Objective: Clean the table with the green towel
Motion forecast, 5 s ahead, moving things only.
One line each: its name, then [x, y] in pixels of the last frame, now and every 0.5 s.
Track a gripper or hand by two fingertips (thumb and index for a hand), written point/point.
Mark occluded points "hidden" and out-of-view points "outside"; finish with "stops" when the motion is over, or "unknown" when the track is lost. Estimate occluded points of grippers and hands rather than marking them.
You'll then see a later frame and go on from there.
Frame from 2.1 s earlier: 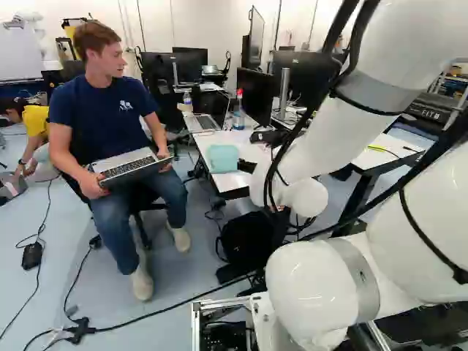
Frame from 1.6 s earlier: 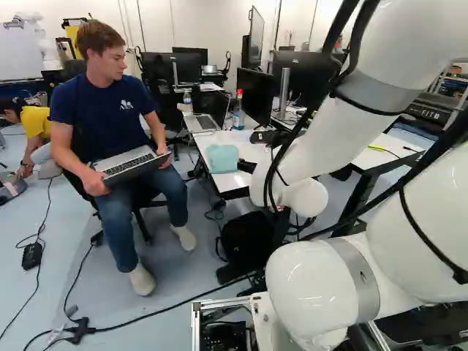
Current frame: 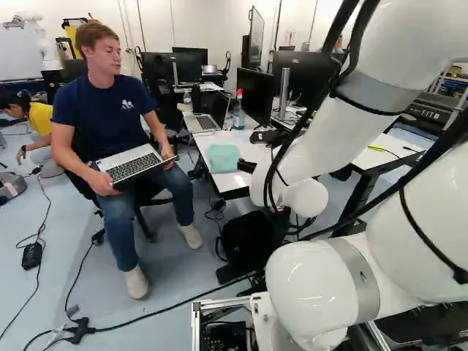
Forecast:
hand on the left: [112, 179]/[121, 192] [112, 180]/[121, 189] [112, 180]/[121, 188] [112, 180]/[121, 189] [112, 180]/[121, 189] [112, 180]/[121, 188] [110, 175]/[116, 189] [115, 166]/[118, 180] [127, 159]/[130, 167] [134, 154]/[137, 158] [133, 154]/[135, 159]
robot's right gripper: [241, 160]/[273, 158] [241, 160]/[273, 158] [237, 149]/[268, 147] [230, 136]/[259, 134] [220, 132]/[249, 130] [216, 136]/[245, 134] [209, 137]/[238, 135] [207, 139]/[235, 139] [207, 142]/[235, 142] [207, 149]/[234, 149] [210, 154]/[231, 154]

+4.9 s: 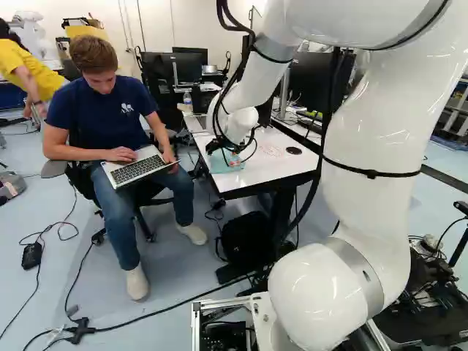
green towel: [224, 158] [224, 158] [224, 155] [224, 151] [232, 147] [240, 144] [249, 142] [260, 143] [271, 144] [276, 148] [280, 152]
robot's right gripper: [208, 154]/[234, 153] [218, 155]/[222, 155] [219, 151]/[221, 151] [219, 144]/[221, 144] [222, 137]/[225, 137] [233, 133]/[236, 133] [245, 133]/[248, 134] [256, 134]/[259, 135] [267, 134]/[270, 135] [278, 134]/[281, 135] [280, 140]/[283, 141]

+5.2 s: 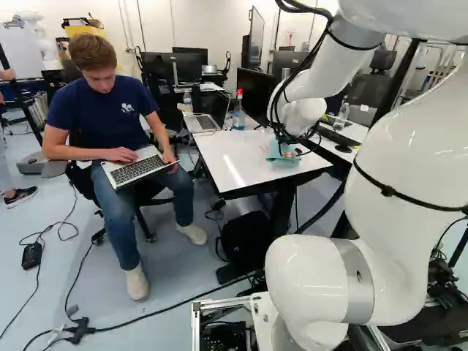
robot's right gripper: [279, 143]/[282, 144] [278, 150]/[281, 151] [278, 151]/[280, 152] [277, 155]/[280, 155] [276, 158]/[279, 159] [276, 159]/[279, 160] [280, 155]/[283, 156] [277, 150]/[280, 150] [270, 146]/[273, 147] [270, 150]/[272, 150] [274, 155]/[277, 155]

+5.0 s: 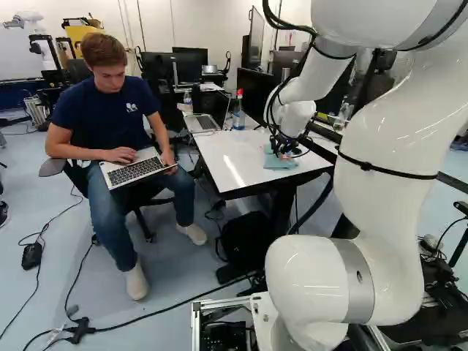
green towel: [280, 157] [285, 158] [290, 154] [285, 150] [279, 146] [272, 148] [267, 150] [270, 154] [272, 157] [274, 162] [277, 168]
black power adapter: [32, 256] [32, 256] [32, 256] [32, 256] [32, 256] [32, 256] [29, 255] [16, 242] [17, 225] [13, 231] [21, 221]
robot's right gripper: [274, 155]/[277, 155] [282, 155]/[284, 156] [286, 150]/[288, 151] [281, 146]/[283, 146] [272, 143]/[275, 143] [264, 143]/[266, 143] [260, 147]/[263, 147] [263, 151]/[265, 152] [265, 150]/[268, 151] [268, 155]/[270, 155] [271, 160]/[274, 161]

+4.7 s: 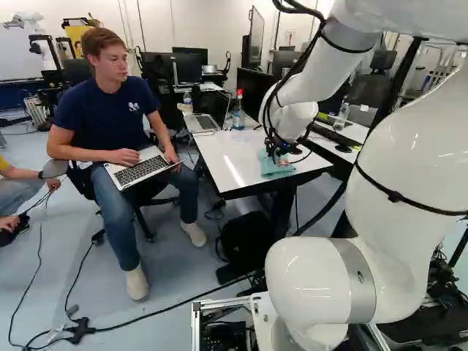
green towel: [275, 164] [279, 170] [279, 171] [278, 169] [274, 163] [271, 157] [268, 153] stops
black power adapter: [12, 231] [26, 215] [41, 193] [45, 186] [33, 197] [21, 208] [7, 230] [11, 223] [40, 208] [53, 202] [56, 208]
robot's right gripper: [269, 157]/[272, 157] [272, 162]/[275, 163] [272, 162]/[275, 163] [271, 161]/[274, 161] [268, 155]/[271, 156] [265, 150]/[267, 150] [263, 146]/[265, 146] [262, 148]/[265, 148] [262, 149]/[265, 149] [262, 149]/[265, 150] [267, 148]/[269, 148]

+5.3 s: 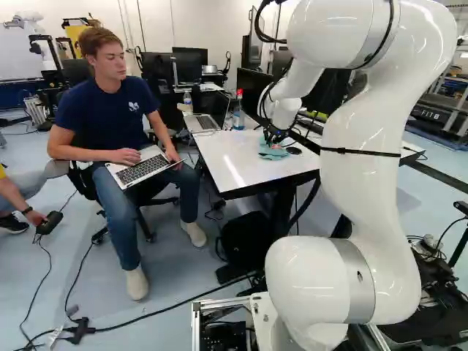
green towel: [273, 148] [268, 145] [266, 149] [271, 152] [276, 152] [277, 149] [272, 146] [265, 148] [266, 153] [267, 156] [268, 159]
black power adapter: [50, 223] [56, 222] [58, 230] stops
robot's right gripper: [267, 146]/[270, 146] [261, 143]/[263, 143] [259, 146]/[262, 146] [264, 150]/[267, 151] [272, 150]/[275, 151] [272, 146]/[275, 146] [265, 143]/[268, 144] [259, 146]/[261, 146] [259, 150]/[261, 151] [261, 148]/[264, 148] [263, 151]/[266, 152]

